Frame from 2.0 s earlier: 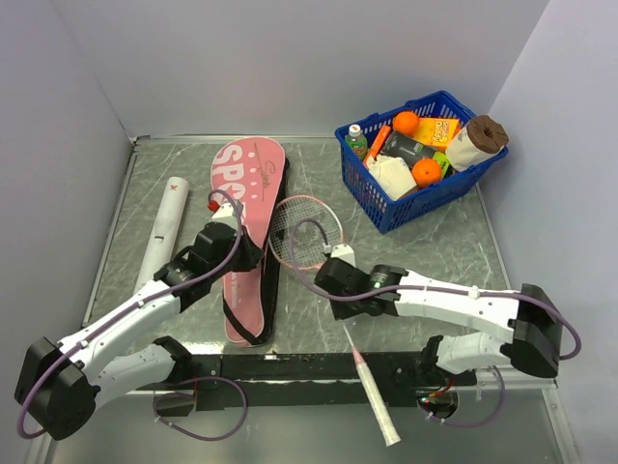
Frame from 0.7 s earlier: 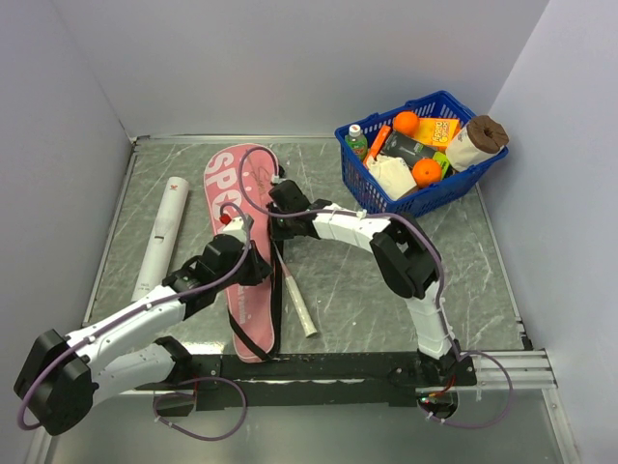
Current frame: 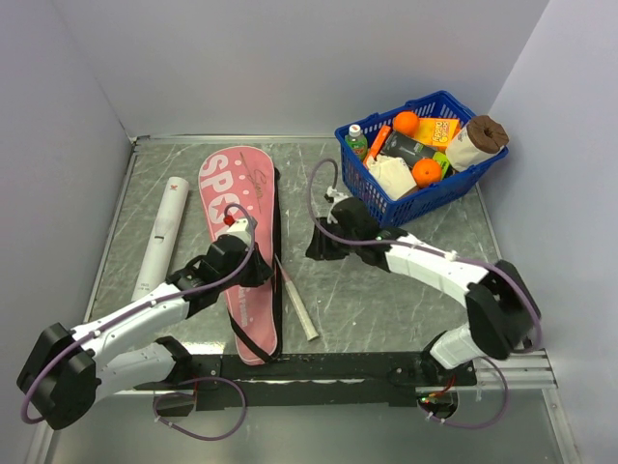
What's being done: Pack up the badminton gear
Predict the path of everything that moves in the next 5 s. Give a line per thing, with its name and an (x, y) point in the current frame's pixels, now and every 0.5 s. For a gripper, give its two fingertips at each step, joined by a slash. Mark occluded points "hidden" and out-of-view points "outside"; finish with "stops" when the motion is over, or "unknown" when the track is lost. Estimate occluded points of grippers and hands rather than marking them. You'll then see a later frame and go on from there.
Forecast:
pink racket bag: (244, 246) (244, 245) (244, 245) (244, 245) (239, 245) (239, 247) (245, 250) (254, 257) stops
badminton racket: (267, 244) (267, 244) (265, 244) (261, 247) (250, 250) (248, 252) hidden hidden hidden hidden hidden
robot's left gripper: (273, 271)/(273, 271) (273, 268)/(273, 268) (273, 268)/(273, 268) (273, 267)/(273, 267) (271, 270)/(271, 270) (267, 273)/(267, 273) (273, 277)/(273, 277) (289, 287)/(289, 287) (268, 271)/(280, 271) (245, 298)/(245, 298) (240, 311)/(240, 311)
robot's right gripper: (307, 254)/(315, 253) (311, 298)/(319, 297) (298, 317)/(306, 315) (290, 327)/(296, 325) (264, 327)/(270, 327) (253, 327)/(262, 327) (278, 301)/(290, 299) (296, 310)/(308, 308) (298, 310)/(310, 308) (300, 324)/(308, 321) (298, 334)/(304, 331)

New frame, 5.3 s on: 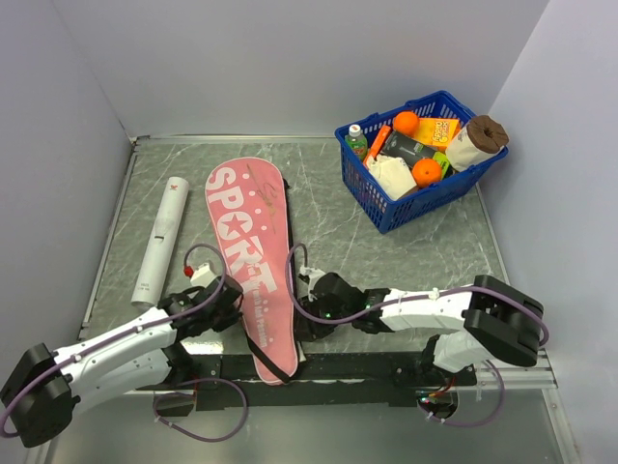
pink racket bag: (257, 259) (255, 260) (259, 260) (267, 261) (267, 261) (267, 261) (266, 261) (265, 260) (279, 262) (295, 280) (311, 307)
robot's left gripper: (238, 315)/(238, 315) (239, 318)/(239, 318) (241, 317)/(241, 317) (236, 309)/(236, 309) (265, 291)/(265, 290) (291, 298)/(291, 298) (288, 306)/(288, 306) (285, 309)/(285, 309) (270, 305)/(270, 305) (273, 304)/(273, 304) (267, 299)/(267, 299)
robot's right gripper: (295, 337)/(301, 334) (287, 341)/(293, 338) (272, 350)/(277, 348) (292, 334)/(304, 328) (320, 266)/(338, 268) (298, 225)/(314, 230) (294, 211)/(305, 216) (297, 212)/(297, 212) (319, 217)/(319, 217) (339, 236)/(339, 236) (364, 266)/(364, 266)

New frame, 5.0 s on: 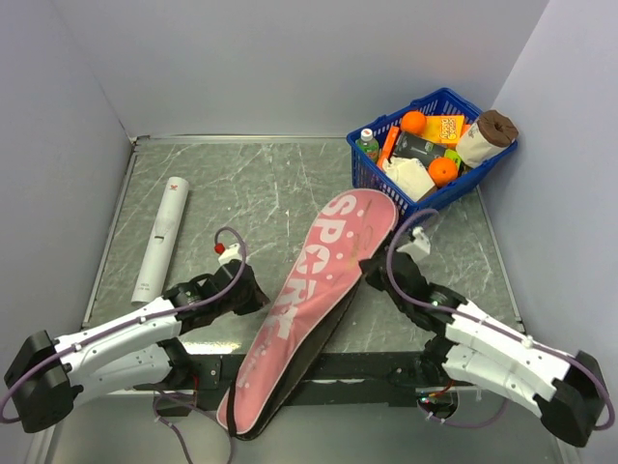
pink racket bag: (311, 305) (314, 325) (315, 327) (315, 327) (314, 323) (312, 311) (311, 303) (311, 303) (311, 302) (312, 300) (312, 297)
blue basket of groceries: (430, 159) (430, 159) (430, 159) (430, 159) (430, 155) (428, 148) (427, 143) stops
robot's left gripper: (268, 300)/(268, 300) (264, 299)/(264, 299) (265, 297)/(265, 297) (272, 294)/(272, 294) (279, 297)/(279, 297) (281, 297)/(281, 297) (281, 298)/(281, 298) (285, 284)/(287, 284) (289, 307)/(290, 307) (302, 341)/(302, 341) (303, 335)/(303, 335)
robot's right gripper: (362, 263)/(362, 263) (375, 296)/(375, 296) (374, 280)/(390, 287) (391, 243)/(417, 246) (384, 222)/(406, 220) (383, 204)/(403, 199) (369, 185)/(388, 179) (353, 189)/(374, 184) (345, 272)/(365, 270) (366, 265)/(388, 274) (370, 259)/(380, 268)

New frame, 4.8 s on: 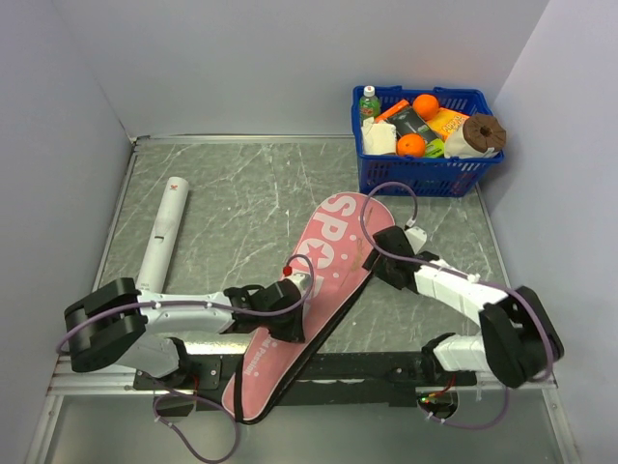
pink racket bag: (313, 299) (312, 294) (325, 281) (321, 271) (314, 260) (313, 257) (311, 253) (308, 246) stops
robot's left gripper: (303, 339)/(303, 339) (300, 327)/(300, 327) (300, 301)/(300, 301) (276, 270)/(276, 270) (254, 261)/(254, 261) (275, 257)/(275, 257) (292, 270)/(292, 270) (283, 254)/(283, 254) stops
robot's right gripper: (369, 265)/(388, 276) (373, 260)/(373, 260) (393, 263)/(393, 263) (393, 283)/(393, 283) (373, 265)/(373, 265) (377, 251)/(388, 258) (391, 255)/(404, 256) (385, 257)/(397, 258) (381, 268)/(393, 270) stops

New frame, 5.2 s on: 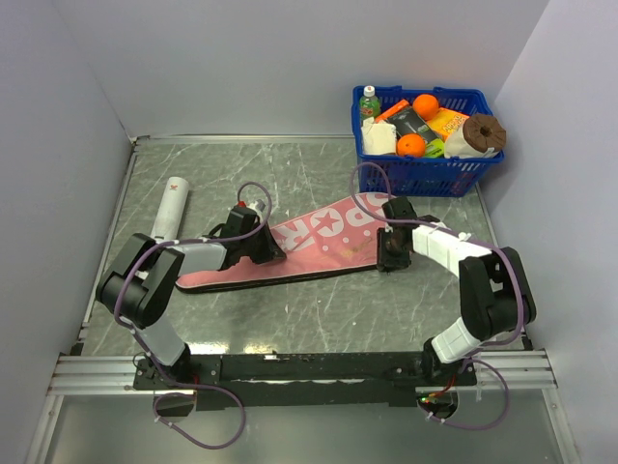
pink racket bag: (307, 246) (307, 246) (307, 246) (307, 246) (307, 245) (306, 243) (308, 244) (323, 255) (327, 258) stops
robot's left gripper: (285, 256)/(285, 256) (286, 257)/(286, 257) (286, 257)/(286, 257) (286, 257)/(286, 257) (286, 256)/(286, 256) (286, 256)/(286, 256) (266, 246)/(268, 246) (247, 265)/(249, 264) (255, 293)/(258, 293) (264, 299)/(267, 299) (263, 298)/(265, 298)
robot's right gripper: (380, 268)/(390, 269) (382, 274)/(390, 274) (385, 274)/(390, 274) (389, 272)/(389, 272) (371, 274)/(371, 274) (296, 283)/(296, 283) (293, 284)/(293, 284) (331, 293)/(331, 293) (346, 293)/(346, 293) (310, 304)/(310, 304) (262, 316)/(262, 316)

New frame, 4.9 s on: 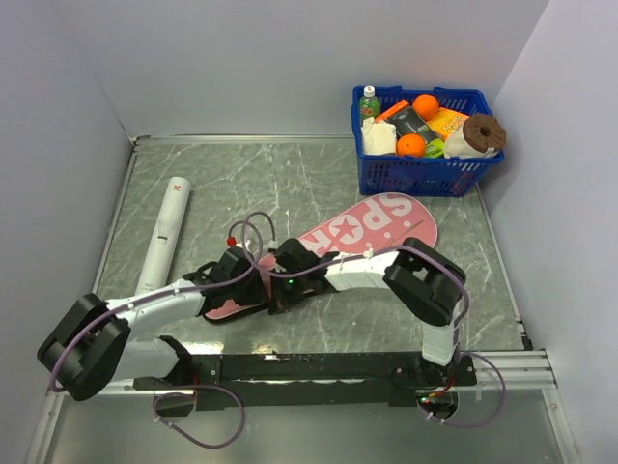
pink racket bag: (331, 256) (334, 258) (339, 256) (342, 254) (342, 254) (349, 253) (357, 255) (359, 260) (361, 262) (364, 262) (366, 263)
robot's left gripper: (266, 298)/(268, 297) (254, 292)/(259, 291) (246, 295)/(251, 293) (215, 300)/(226, 294) (197, 289)/(207, 281) (219, 285)/(223, 282) (230, 296)/(232, 294) (234, 305)/(236, 304) (239, 307)/(240, 307) (239, 308)/(240, 308) (242, 314)/(245, 313)
robot's right gripper: (270, 312)/(270, 312) (266, 315)/(266, 315) (302, 307)/(302, 307) (321, 296)/(321, 296) (321, 298)/(321, 298) (315, 299)/(315, 299) (266, 318)/(266, 318) (244, 341)/(244, 341) (241, 338)/(241, 338) (242, 335)/(244, 335) (238, 308)/(263, 298)

